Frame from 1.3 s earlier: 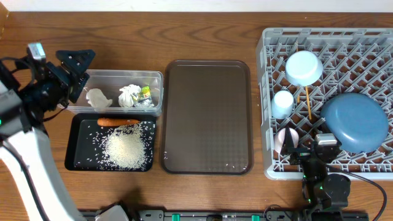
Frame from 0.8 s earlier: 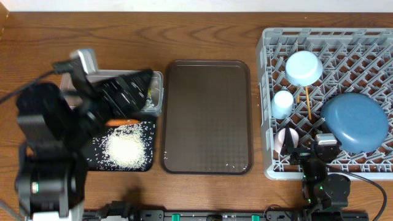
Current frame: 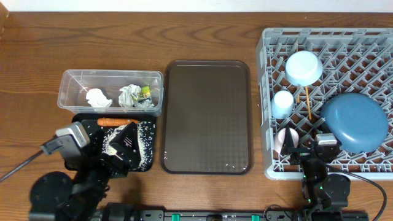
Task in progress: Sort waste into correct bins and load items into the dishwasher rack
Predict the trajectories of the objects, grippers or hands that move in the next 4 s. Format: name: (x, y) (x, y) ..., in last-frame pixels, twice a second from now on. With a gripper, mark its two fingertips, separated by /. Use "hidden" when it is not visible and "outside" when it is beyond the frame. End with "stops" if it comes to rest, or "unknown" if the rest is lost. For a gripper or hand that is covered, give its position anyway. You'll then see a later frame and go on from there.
robot's left gripper: (105, 130)/(134, 123) (116, 116)/(142, 115) (123, 119)/(147, 121) (121, 127)/(145, 123) (116, 125)/(147, 126) stops

